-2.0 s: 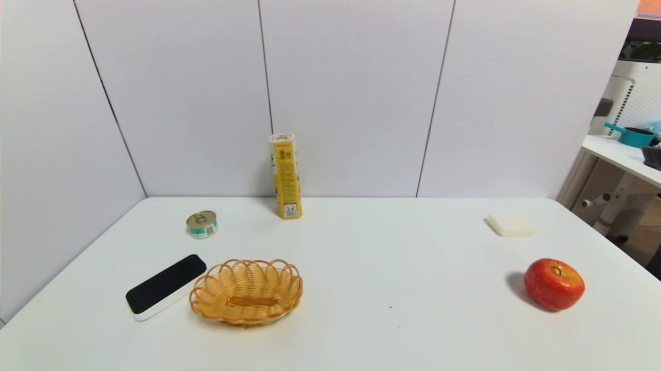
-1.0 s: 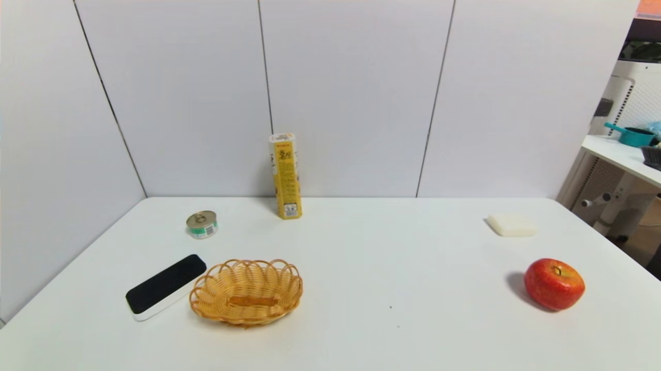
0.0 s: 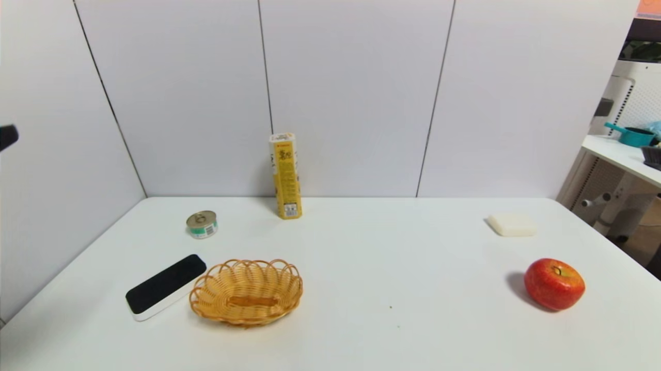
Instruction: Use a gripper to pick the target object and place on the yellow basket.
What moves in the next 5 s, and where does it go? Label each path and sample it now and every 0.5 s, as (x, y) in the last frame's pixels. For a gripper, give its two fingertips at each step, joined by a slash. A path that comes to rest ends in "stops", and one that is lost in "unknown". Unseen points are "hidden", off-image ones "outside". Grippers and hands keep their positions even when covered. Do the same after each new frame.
yellow potato chip box: (286, 176) (286, 176) (286, 176) (286, 176) (286, 176) (286, 176) (286, 176) (286, 176) (288, 174) (291, 172) (286, 152)
robot's left gripper: outside (119, 39)/(176, 52) (229, 103)/(273, 103) (235, 127)/(280, 121) (254, 140)/(296, 135) (265, 152)/(304, 147) (271, 157)/(308, 152) (269, 157)/(305, 155) (272, 156)/(308, 153) (282, 159)/(302, 158) (277, 140)/(297, 139)

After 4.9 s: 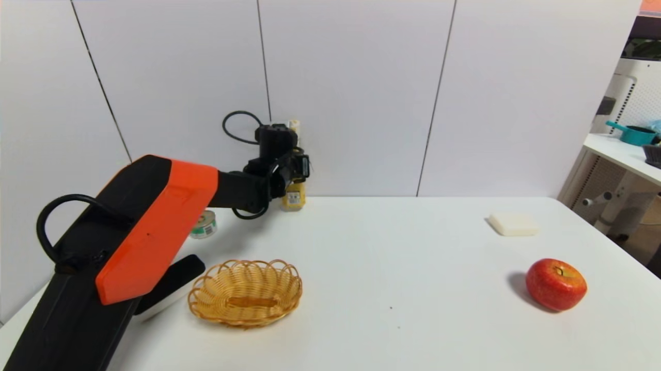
yellow potato chip box: (290, 166) (270, 116) (216, 102) (207, 182) (217, 216) (232, 226) (236, 236) (235, 245) stops
robot's left gripper: (281, 150)/(300, 149) (257, 100)/(281, 100) (204, 87)/(235, 87) (212, 164)/(232, 173) (226, 197)/(245, 210) (240, 202)/(258, 215) (241, 206)/(263, 222) (232, 181)/(262, 199) (161, 103)/(205, 110) (3, 96)/(80, 99) outside/(61, 227)

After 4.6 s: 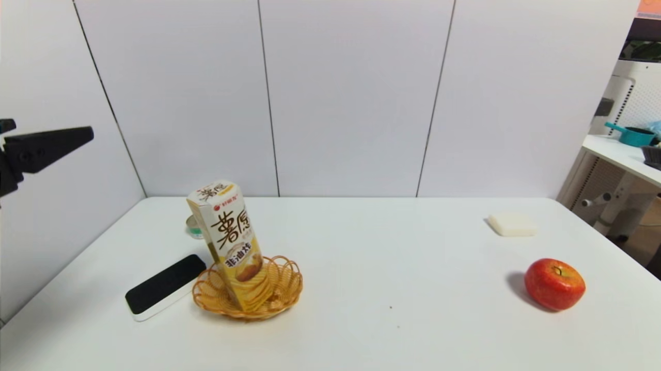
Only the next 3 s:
robot's left gripper: outside/(70, 115) outside/(61, 257) (5, 359)/outside outside outside stops

